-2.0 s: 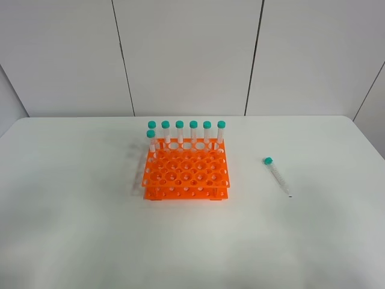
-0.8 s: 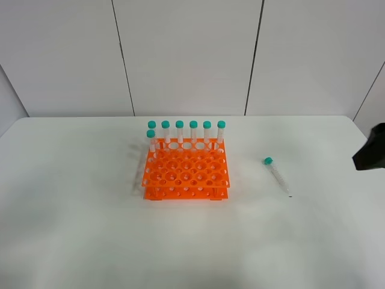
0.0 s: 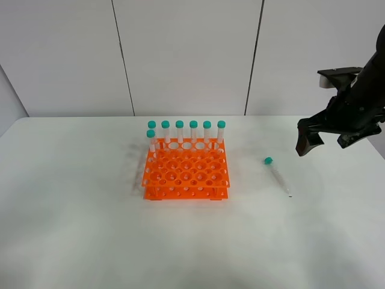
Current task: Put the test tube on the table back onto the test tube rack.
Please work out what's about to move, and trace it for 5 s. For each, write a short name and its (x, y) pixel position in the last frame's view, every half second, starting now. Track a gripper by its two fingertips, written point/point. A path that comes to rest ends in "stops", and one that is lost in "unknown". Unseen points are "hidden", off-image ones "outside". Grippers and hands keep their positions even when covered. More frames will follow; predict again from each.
right gripper: (300, 155)/(343, 148) (285, 165)/(323, 157) (275, 169)/(312, 162) (269, 167)/(304, 162) (267, 169)/(302, 164) (267, 176)/(301, 171) (267, 183)/(300, 178) (267, 184)/(301, 179) (268, 184)/(302, 178) (270, 183)/(303, 177) (266, 181)/(298, 177)

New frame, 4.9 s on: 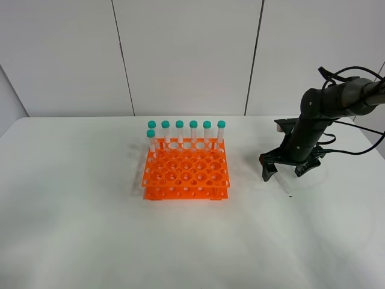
clear test tube with teal cap: (278, 176) (278, 176) (281, 166) (303, 122) (270, 125) (249, 142) (232, 137) (225, 133) (223, 137) (219, 143) (215, 143)
left gripper: outside outside outside outside outside outside outside (17, 105)/(6, 112) (89, 102)/(73, 113) (175, 99)/(154, 113) (204, 95)/(185, 113)
right gripper: (265, 181)/(298, 176) (269, 185)/(295, 181) (280, 176)/(289, 175) (302, 135)/(311, 132) (271, 141)/(279, 136) (254, 166)/(260, 158) (236, 159)/(244, 152) (229, 153)/(238, 147) (225, 156)/(233, 150) (220, 161)/(228, 154) (216, 161)/(224, 154)

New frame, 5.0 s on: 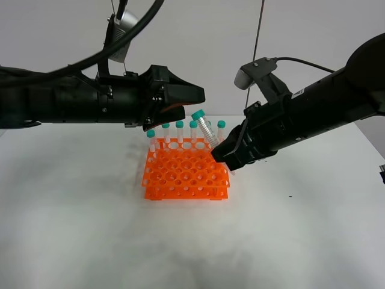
left gripper: (204, 95)/(185, 113) (219, 109)/(198, 125) (217, 109)/(198, 123) (211, 113)/(201, 121) stops
right gripper: (216, 161)/(224, 154) (215, 162)/(224, 155) (215, 165)/(224, 157) (213, 165)/(224, 156) (205, 171)/(230, 150) (229, 150)/(247, 121) (296, 137)/(338, 130) outside outside outside outside

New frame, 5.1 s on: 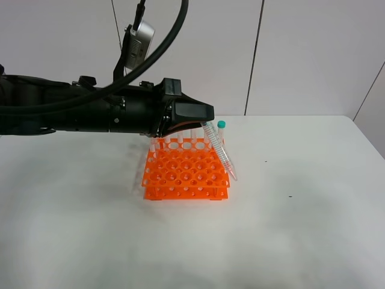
clear test tube with teal cap: (219, 148) (217, 142) (210, 117) (180, 114) (161, 123) (166, 130) (167, 131) (166, 132) (165, 133) (165, 134) (165, 137)
left gripper: (214, 113)/(204, 121) (212, 106)/(202, 115) (203, 80)/(194, 90) (180, 80)/(171, 85) (168, 96)/(159, 97) (172, 105)/(163, 105) (172, 110)/(163, 110) (170, 113)/(161, 113) (170, 116)/(160, 116) (170, 116)/(160, 116) (169, 120)/(160, 120)

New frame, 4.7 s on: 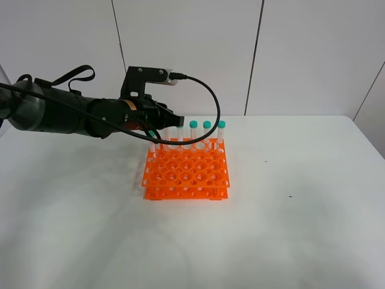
clear test tube with teal cap: (165, 134) (165, 138) (165, 142) (166, 144) (166, 146) stops
left gripper: (170, 117)/(160, 117) (169, 121)/(160, 121) (169, 126)/(160, 126) (169, 129)/(160, 129) (169, 132)/(160, 132) (170, 134)/(161, 134) (171, 135)/(160, 135) (173, 126)/(154, 126) (174, 108)/(145, 108) (156, 127)/(120, 123) (120, 151)/(87, 146)

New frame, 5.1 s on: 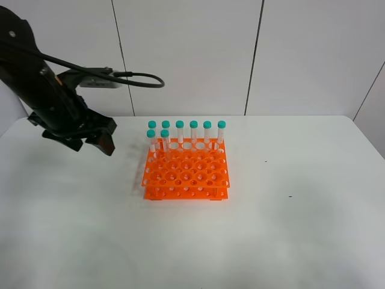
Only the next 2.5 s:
left gripper: (111, 155)/(78, 151) (68, 170)/(34, 165) (36, 181)/(1, 175) outside outside outside

